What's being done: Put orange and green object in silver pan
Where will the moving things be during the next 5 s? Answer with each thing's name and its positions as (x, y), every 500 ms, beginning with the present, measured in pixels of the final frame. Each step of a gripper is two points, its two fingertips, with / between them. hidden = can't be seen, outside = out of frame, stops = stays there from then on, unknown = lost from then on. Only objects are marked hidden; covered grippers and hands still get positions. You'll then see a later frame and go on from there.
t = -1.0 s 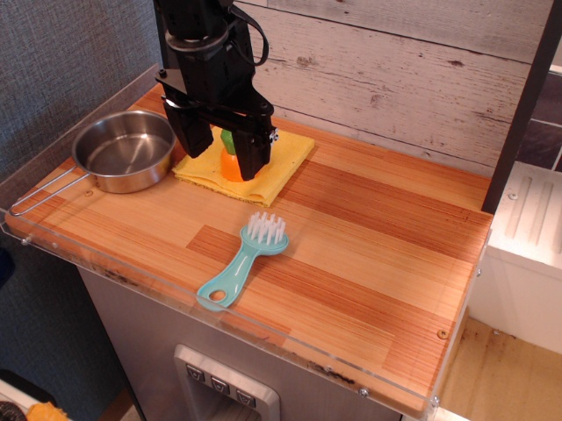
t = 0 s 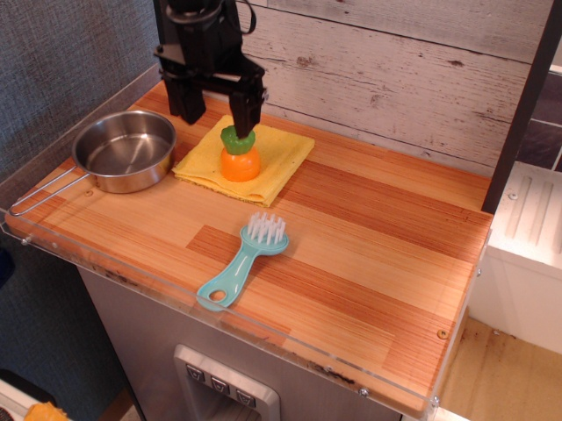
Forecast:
orange and green toy carrot: (240, 155) (239, 155) (239, 155) (237, 149) (225, 119) (174, 98) (148, 111) (134, 130) (119, 149) (116, 156) (116, 157)
black robot gripper: (192, 120)/(245, 135) (207, 128)/(255, 144) (217, 135)/(254, 147) (217, 131)/(249, 141) (204, 101)/(237, 109) (150, 81)/(185, 87) (124, 93)/(158, 99) (111, 112)/(145, 119) (97, 131)/(133, 139) (89, 129)/(138, 139) (117, 96)/(173, 104)

